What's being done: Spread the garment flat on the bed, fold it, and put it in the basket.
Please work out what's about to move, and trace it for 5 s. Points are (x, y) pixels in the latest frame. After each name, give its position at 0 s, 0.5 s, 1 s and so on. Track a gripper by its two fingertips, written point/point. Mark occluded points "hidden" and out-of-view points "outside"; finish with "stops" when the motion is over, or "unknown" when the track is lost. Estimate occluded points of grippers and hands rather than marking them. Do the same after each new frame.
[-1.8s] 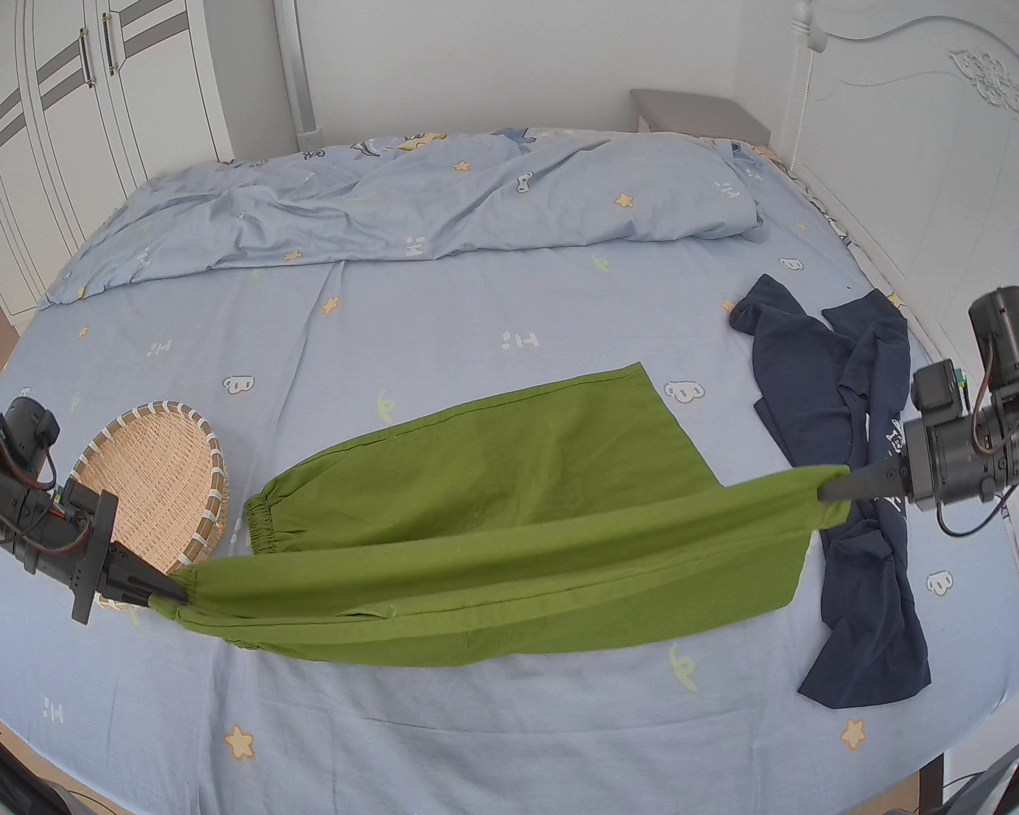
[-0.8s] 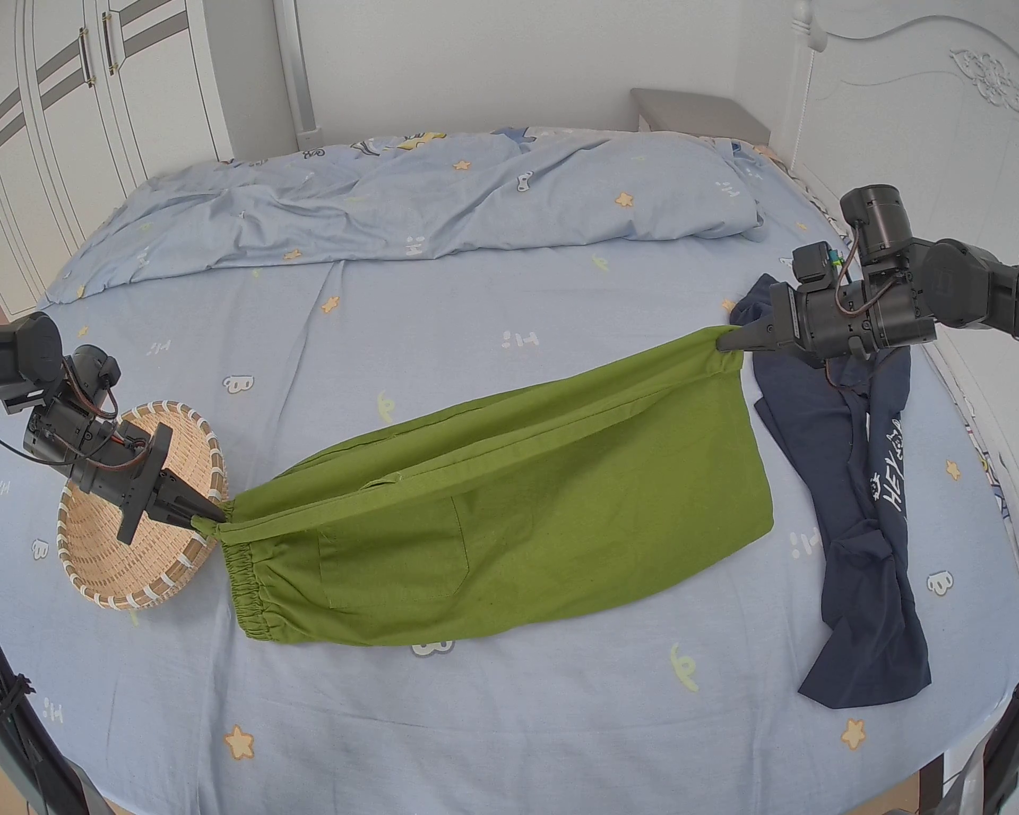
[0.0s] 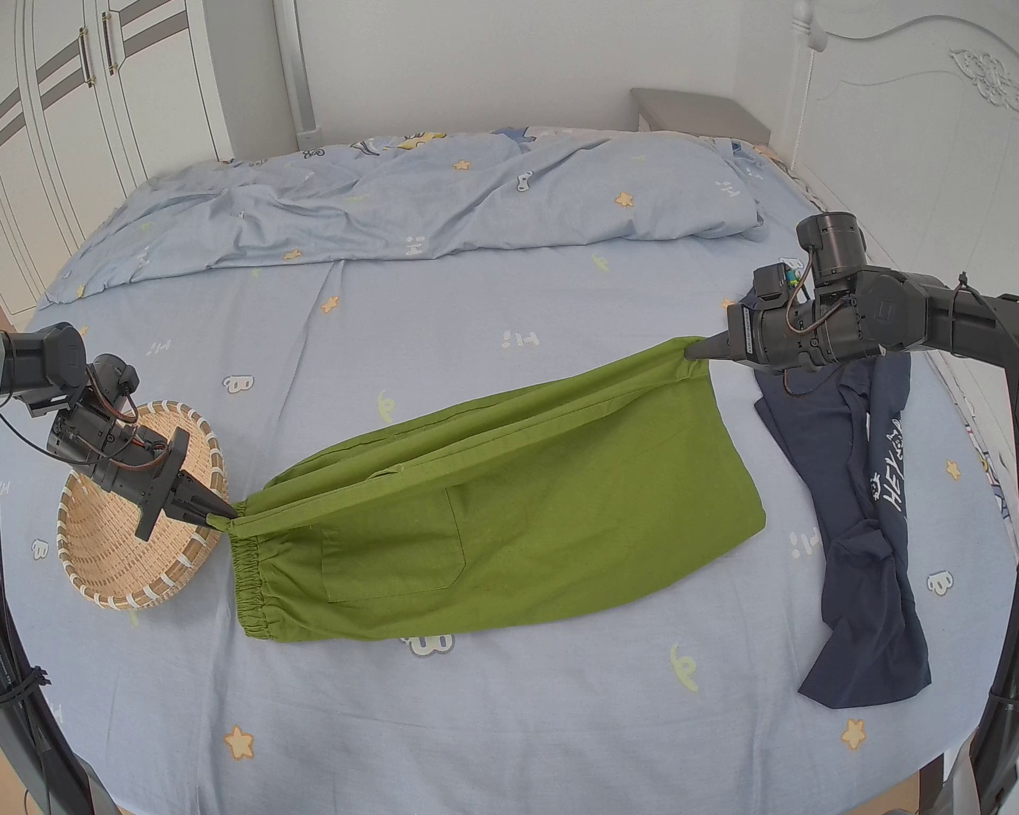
round wicker basket: (143, 505) (141, 496) (138, 487) stops
robot's left gripper: (225, 521)/(229, 514) (230, 513)/(234, 507) (223, 534)/(251, 485) (210, 519)/(249, 449) (274, 504)/(323, 436) (352, 482)/(412, 427) (341, 454)/(391, 394) (330, 469)/(377, 409) (304, 460)/(354, 394) (278, 524)/(325, 464) (237, 600)/(270, 554)
robot's right gripper: (690, 355)/(693, 355) (686, 362)/(689, 363) (665, 368)/(700, 376) (666, 377)/(712, 388) (681, 370)/(727, 382) (702, 364)/(748, 377) (712, 366)/(757, 377) (715, 374)/(759, 382) (707, 388)/(751, 394) (710, 417)/(751, 423) (714, 438)/(751, 445)

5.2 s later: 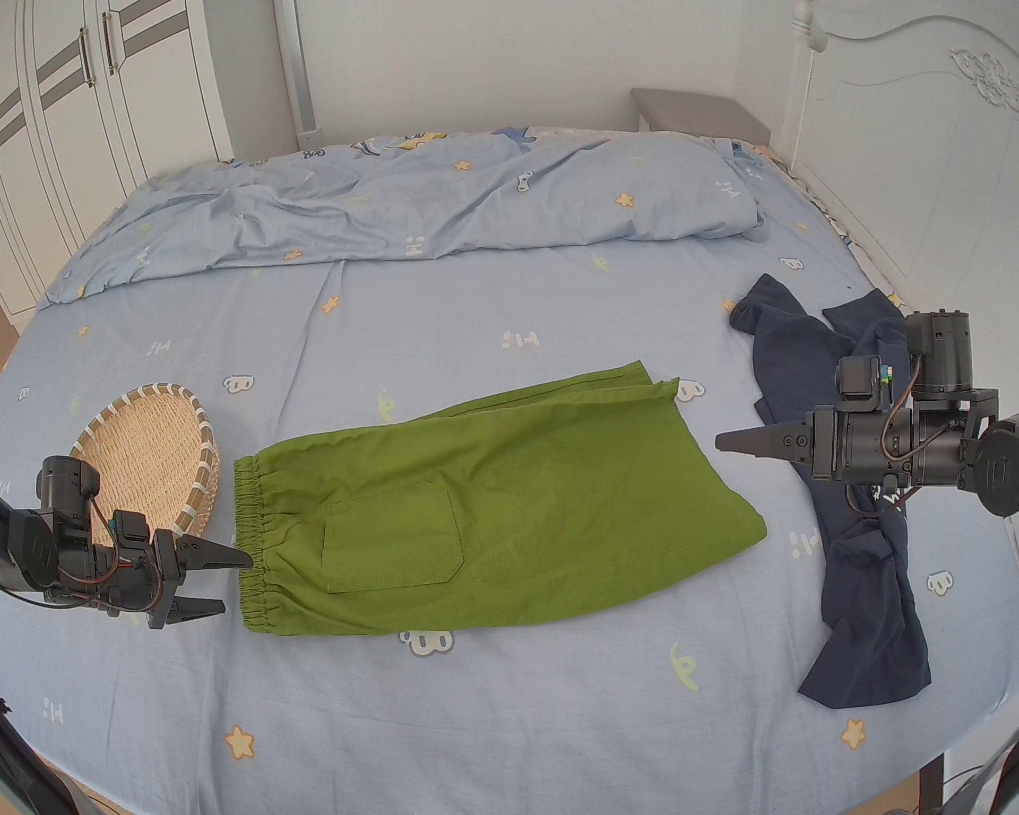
robot's left gripper: (220, 601)/(245, 556) (242, 592)/(268, 555) (264, 575)/(291, 541) (283, 552)/(308, 512) (307, 540)/(311, 533) (296, 520)/(299, 512) (291, 514)/(294, 506) (291, 516)/(295, 508) stops
robot's right gripper: (713, 445)/(749, 450) (713, 448)/(749, 452) (714, 448)/(750, 452) (714, 450)/(750, 453) (721, 438)/(756, 444) (716, 426)/(755, 436) (687, 462)/(724, 471) (666, 483)/(703, 491) (647, 499)/(679, 509) (677, 491)/(685, 497) (683, 497)/(685, 499)

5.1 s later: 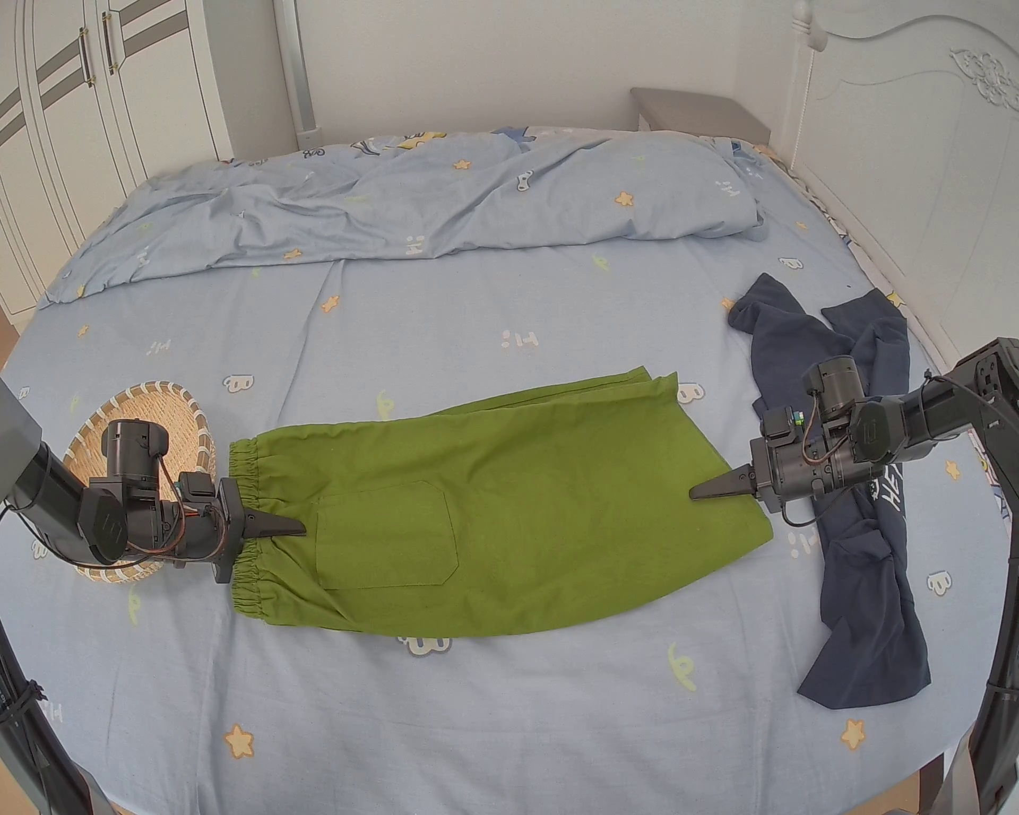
green trousers: (497, 511) (487, 574) (480, 642) (470, 674) (437, 674) (385, 663) (366, 660) (400, 662) (443, 663) (479, 667) (488, 674)
robot's left gripper: (293, 533)/(296, 523) (258, 570)/(263, 562) (230, 643)/(235, 637) (228, 662)/(233, 657) (212, 652)/(218, 647) (140, 591)/(149, 589) (152, 598)/(162, 597) (251, 628)/(266, 628) (367, 646)/(387, 644) (473, 687)/(497, 686) (475, 693)/(604, 678)
robot's right gripper: (688, 495)/(690, 497) (718, 531)/(720, 533) (711, 675)/(713, 675) (707, 700)/(712, 699) (712, 653)/(737, 656) (750, 531)/(776, 543) (765, 513)/(790, 526) (765, 514)/(789, 527) stops

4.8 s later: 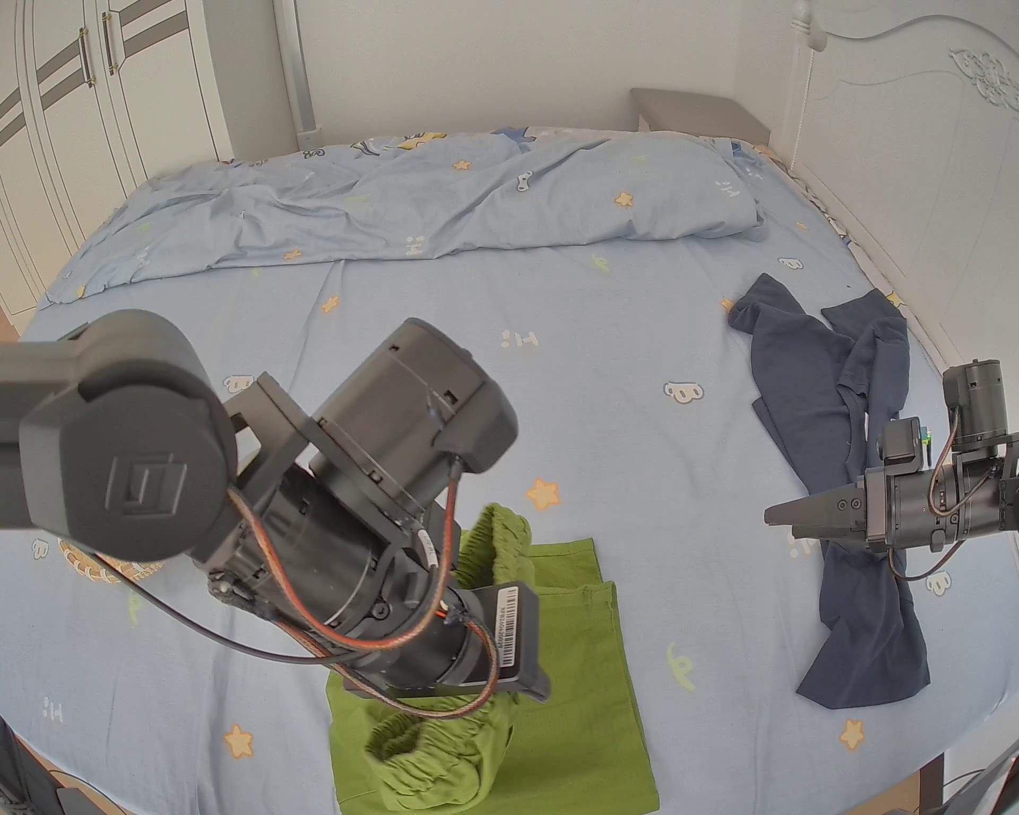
green trousers: (487, 672) (489, 677) (490, 681) (490, 681) (490, 681) (484, 677) (451, 655) (418, 632) (389, 613) (381, 608) (388, 622)
round wicker basket: (135, 482) (135, 482) (135, 482) (135, 482) (135, 482) (135, 482) (135, 482) (135, 482) (138, 483) (160, 487) (214, 493)
robot's left gripper: (491, 687)/(540, 682) (509, 688)/(641, 662) (370, 662)/(453, 626) (310, 694)/(348, 670) (356, 689)/(397, 672) (377, 693)/(422, 677) (428, 703)/(443, 698) (412, 673)/(417, 670) (345, 583)/(350, 580) (359, 592)/(364, 589) (366, 604)/(371, 602)
robot's right gripper: (763, 519)/(789, 531) (760, 523)/(787, 534) (766, 521)/(791, 530) (776, 522)/(797, 527) (775, 525)/(796, 529) (774, 529)/(795, 531) (775, 528)/(796, 531) (786, 504)/(809, 514) (805, 492)/(828, 507) stops

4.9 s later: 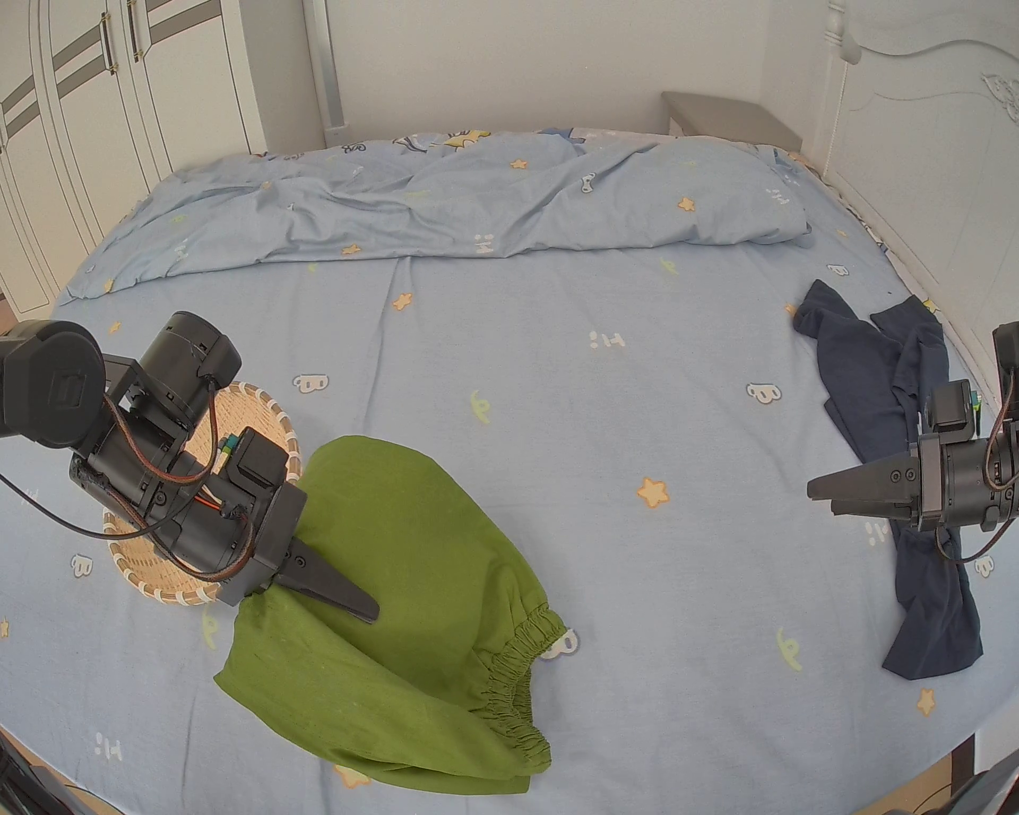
green trousers: (388, 621) (387, 627) (364, 577) (333, 479) (299, 439) (282, 457) (274, 473) stops
round wicker basket: (201, 492) (267, 498) (271, 502) (269, 505) (270, 493) (270, 490) (266, 501) stops
robot's left gripper: (366, 603)/(371, 601) (365, 616)/(370, 614) (340, 583)/(345, 584) (310, 466)/(315, 468) (232, 347)/(236, 346) (241, 471)/(245, 467) (245, 499)/(249, 493) (200, 523)/(250, 464) (102, 508)/(162, 455) (13, 631)/(43, 619) (60, 717)/(108, 741)
robot's right gripper: (806, 492)/(829, 506) (809, 491)/(831, 505) (815, 493)/(834, 504) (796, 520)/(823, 520) (800, 518)/(827, 516) (810, 511)/(834, 510) (809, 514)/(833, 511) (809, 514)/(833, 511) (846, 519)/(862, 503) (961, 706)/(964, 621) (926, 782)/(958, 695)

